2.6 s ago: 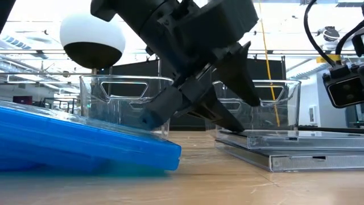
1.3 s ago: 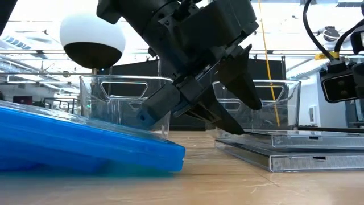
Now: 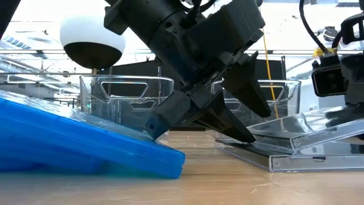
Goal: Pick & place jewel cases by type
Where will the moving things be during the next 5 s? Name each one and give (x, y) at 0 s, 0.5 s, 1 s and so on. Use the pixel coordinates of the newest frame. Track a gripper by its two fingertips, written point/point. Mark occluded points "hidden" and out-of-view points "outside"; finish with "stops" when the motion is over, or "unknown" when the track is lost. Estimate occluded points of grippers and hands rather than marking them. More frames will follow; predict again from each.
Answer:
clear jewel case with black tray: (316, 128) (310, 109) (308, 72) (295, 39) (272, 32) (248, 26) (242, 52) (245, 84) (247, 95) (243, 102) (247, 107)
clear plastic bin with handles: (254, 110) (254, 110) (254, 110) (254, 110) (254, 110) (254, 110) (254, 110) (254, 110) (253, 110) (243, 109) (251, 108)
blue Blu-ray case: (72, 132) (72, 133) (76, 136) (77, 136) (78, 136) stops
left gripper: (252, 141)/(268, 116) (249, 118)/(264, 91) (253, 88)/(267, 60) outside outside (152, 7)/(155, 2) (146, 16)/(150, 11) (142, 23)/(147, 19) stops
right gripper: (358, 137)/(355, 107) (342, 126)/(335, 102) (321, 93)/(308, 80) (305, 57)/(298, 48) (287, 44)/(281, 38) (269, 32)/(264, 27) (262, 48)/(257, 47) (262, 72)/(255, 73) (262, 79)/(254, 80) (263, 93)/(253, 91) (266, 103)/(258, 94)

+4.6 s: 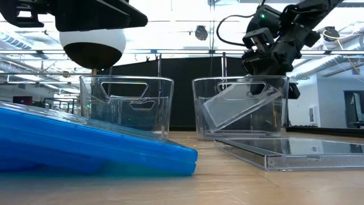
clear jewel case with black tray: (242, 104) (248, 108) (253, 111) (260, 123) (264, 130) stops
clear plastic bin with handles: (241, 109) (253, 108) (260, 108) (264, 108) stops
left gripper: (140, 24)/(146, 20) (140, 24)/(146, 21) (140, 24)/(146, 21) (140, 25)/(146, 21) (131, 34)/(143, 30) (133, 28)/(143, 25) (121, 22)/(148, 6) (204, 18)/(216, 8) (226, 52)/(240, 38) (227, 98)/(249, 76) (229, 142)/(252, 113)
right gripper: (263, 97)/(253, 93) (267, 105)/(260, 95) (273, 105)/(267, 95) (283, 100)/(276, 95) (279, 68)/(265, 68) (270, 45)/(249, 41) (297, 39)/(279, 28) (322, 40)/(299, 29) (340, 48)/(314, 41) (355, 64)/(334, 61) (363, 108)/(363, 94)

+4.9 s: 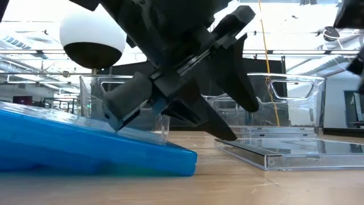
clear jewel case with black tray: (299, 151) (300, 151) (307, 151) (319, 153) (329, 154) (333, 154) (338, 158) (342, 160) (344, 158) (339, 157) (337, 148)
blue Blu-ray case: (80, 137) (71, 137) (66, 137) (58, 139) (50, 143) (48, 146) (44, 148) (41, 149) (42, 149) (39, 148) (32, 149)
left gripper: (234, 139)/(255, 109) (224, 149)/(247, 121) (236, 150)/(254, 123) (248, 151)/(265, 123) (259, 151)/(276, 119) (264, 150)/(281, 118) (263, 150)/(280, 117) (263, 149)/(281, 116) (266, 149)/(283, 115) (263, 148)/(278, 123) (264, 141)/(270, 135)
right gripper: (363, 105)/(359, 92) (363, 133)/(362, 127) (363, 145)/(352, 143) (363, 145)/(344, 142) (362, 145)/(344, 142) (363, 145)/(345, 141) (363, 152)/(357, 137) (363, 157)/(363, 135) stops

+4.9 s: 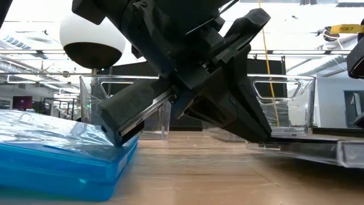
clear jewel case with black tray: (337, 148) (339, 147) (340, 146) (343, 142) (347, 136) (350, 133) (349, 138) (339, 141) (317, 129) (311, 132) (308, 128)
blue Blu-ray case: (31, 149) (33, 150) (35, 150) (44, 150) (54, 150) (61, 150) (58, 150) (44, 157) (65, 160) stops
left gripper: (264, 142)/(270, 136) (267, 138)/(272, 131) (269, 137)/(274, 129) (274, 133)/(279, 126) (279, 129)/(284, 122) (282, 127)/(287, 120) (278, 131)/(283, 123) (273, 139)/(279, 130) (288, 127)/(292, 119) (285, 131)/(290, 123) (284, 133)/(288, 126)
right gripper: (363, 157)/(363, 137) (363, 157)/(363, 137) (363, 157)/(363, 136) (363, 153)/(363, 130) (363, 148)/(363, 124) (363, 144)/(363, 119) (363, 138)/(363, 116) (363, 117)/(363, 101) (363, 108)/(359, 98) (357, 117)/(348, 107) (351, 115)/(340, 105)

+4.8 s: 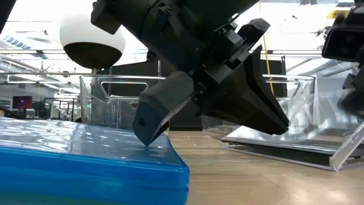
clear jewel case with black tray: (258, 130) (258, 130) (257, 130) (257, 130) (266, 125) (271, 130) (271, 130) (271, 130) hidden hidden hidden
clear jewel case with black tray: (310, 131) (306, 125) (296, 109) (288, 96) (296, 94) (299, 92) (267, 81) (270, 92) (273, 95) stops
clear plastic bin with handles: (258, 109) (258, 109) (257, 109) (257, 109) (264, 104) (270, 108) stops
left gripper: (284, 133)/(288, 125) (284, 134)/(288, 126) outside outside (211, 68)/(241, 54) (229, 75)/(263, 46) (239, 65)/(272, 31) (230, 72)/(262, 48) (227, 77)/(257, 57) (227, 79)/(255, 62) (228, 78)/(255, 63)
right gripper: (353, 117)/(342, 106) (348, 113)/(338, 104) (348, 104)/(339, 95) (351, 98)/(343, 90) (345, 105)/(338, 97) (341, 111)/(333, 101) (337, 102)/(329, 96) (339, 110)/(331, 101) (342, 123)/(334, 117) (343, 119)/(334, 119) (338, 85)/(329, 94)

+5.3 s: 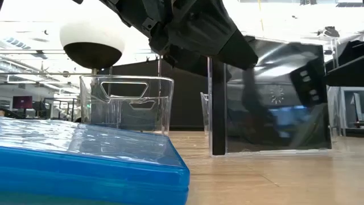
clear jewel case with black tray: (273, 95) (273, 95) (273, 95) (279, 83) (285, 71) hidden hidden (263, 16) (262, 62) (262, 99) (264, 104)
left gripper: (229, 77)/(255, 63) (238, 74)/(260, 61) (239, 74)/(261, 62) (235, 60)/(259, 41) (230, 47)/(257, 21) (192, 41)/(218, 23) (145, 46)/(169, 40) (157, 77)/(176, 60) (148, 76)/(172, 58) (140, 77)/(168, 58) (138, 81)/(166, 63)
right gripper: (336, 65)/(325, 80) (334, 71)/(329, 91) (329, 77)/(324, 87) (327, 71)/(321, 75) (325, 66)/(319, 64) (325, 36)/(318, 35) (319, 1)/(312, 4) (280, 7)/(273, 5) (279, 50)/(270, 47) (283, 87)/(270, 83) (300, 92)/(274, 91)

